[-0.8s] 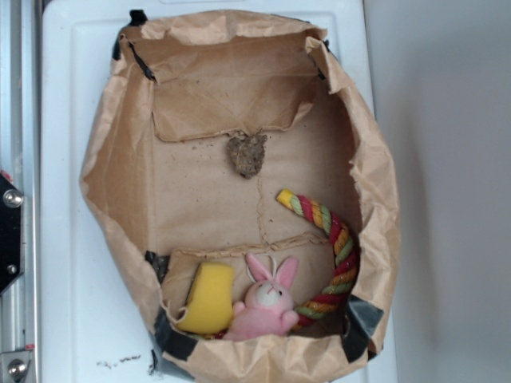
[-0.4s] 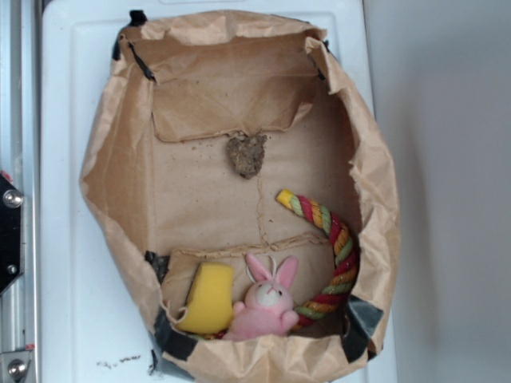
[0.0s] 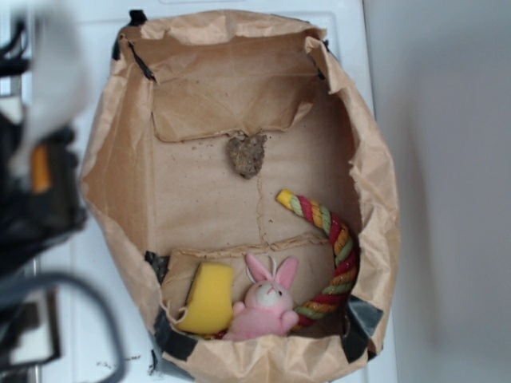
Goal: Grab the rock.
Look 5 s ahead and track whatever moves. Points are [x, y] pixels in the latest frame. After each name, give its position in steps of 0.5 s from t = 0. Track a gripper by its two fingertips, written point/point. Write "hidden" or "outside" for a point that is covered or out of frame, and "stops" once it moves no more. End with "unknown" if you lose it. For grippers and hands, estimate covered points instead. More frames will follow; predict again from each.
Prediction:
black robot gripper: [28, 307]/[28, 148] [152, 251]/[152, 124] [201, 242]/[201, 128] [215, 243]/[215, 132] [229, 232]/[227, 124] [247, 220]/[242, 118] [263, 219]/[259, 122] [278, 215]/[273, 124] [266, 209]/[263, 122] [249, 206]/[249, 121] [241, 217]/[241, 128]

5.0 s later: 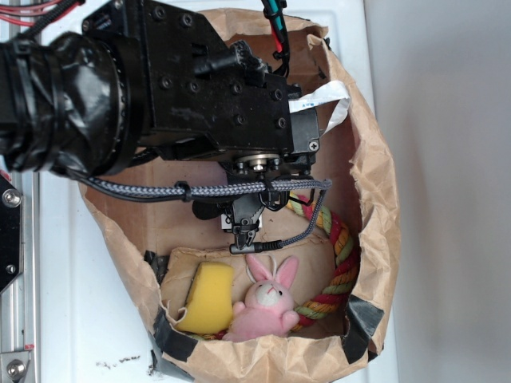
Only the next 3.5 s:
black robot gripper: [241, 217]/[241, 128] [251, 211]/[250, 128] [257, 209]/[255, 128] [258, 196]/[256, 138] [258, 185]/[256, 140] [257, 178]/[254, 132] [248, 172]/[243, 119] [240, 178]/[236, 119]

